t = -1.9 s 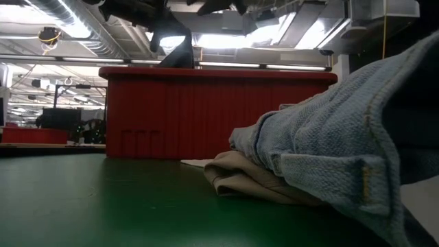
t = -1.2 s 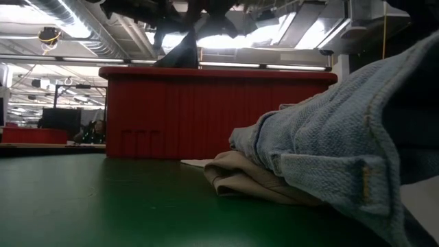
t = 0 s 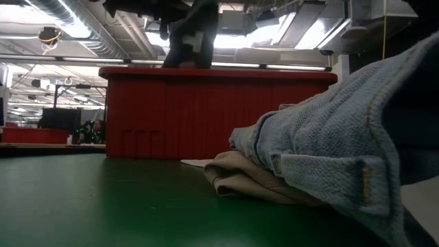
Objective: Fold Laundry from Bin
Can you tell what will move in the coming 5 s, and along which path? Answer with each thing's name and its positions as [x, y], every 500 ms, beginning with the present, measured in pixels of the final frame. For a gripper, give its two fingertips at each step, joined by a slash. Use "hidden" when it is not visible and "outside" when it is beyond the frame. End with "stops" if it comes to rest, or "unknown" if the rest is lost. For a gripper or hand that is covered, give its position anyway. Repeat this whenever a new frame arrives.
dark green shirt: [193, 62] [221, 38] [257, 47] [294, 56] [316, 62] [316, 63] [316, 64] [316, 65] [316, 65] [312, 65] [301, 62]
left gripper: [164, 39]/[189, 18] [166, 36]/[196, 10] outside outside outside outside outside [195, 39]/[239, 38] [188, 56]/[230, 54] [192, 63]/[214, 58] outside

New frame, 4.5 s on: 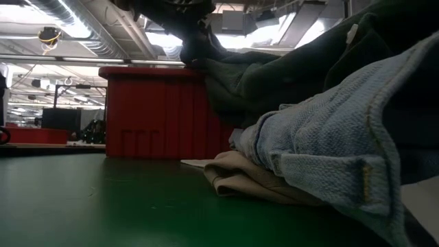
dark green shirt: [312, 65] [301, 62] [290, 58] [274, 54] [191, 71] [161, 95] [174, 106] [188, 117] [192, 120] stops

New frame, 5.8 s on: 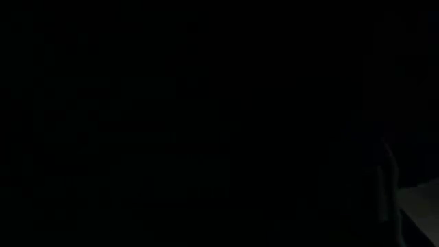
dark green shirt: [192, 120] [192, 120] [192, 120] [192, 120] [192, 120] [190, 120] [186, 119] [182, 117] stops

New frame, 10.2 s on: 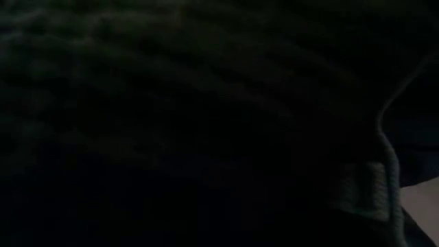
dark green shirt: [189, 120] [193, 123] [198, 127] [202, 130] [205, 135] [206, 137] [206, 137] [206, 137] [206, 137] [212, 137] [211, 128]
left gripper: outside outside outside [7, 151]/[27, 151] [12, 141]/[32, 139] outside outside outside outside outside [17, 154]/[34, 154]

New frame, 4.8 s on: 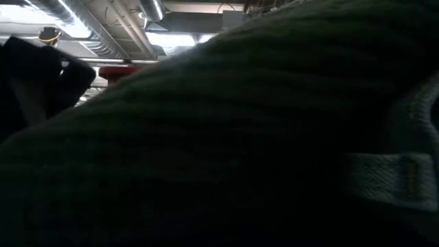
dark green shirt: [216, 137] [202, 115] [189, 93] [185, 90] [185, 91] [186, 87] [191, 91] [195, 96] [199, 100] stops
left gripper: [17, 154]/[34, 154] outside outside outside outside outside outside outside [182, 43]/[192, 40] stops
right gripper: outside outside outside outside outside outside outside outside [417, 54]/[430, 53] [392, 63]/[408, 61] [370, 69]/[388, 65]

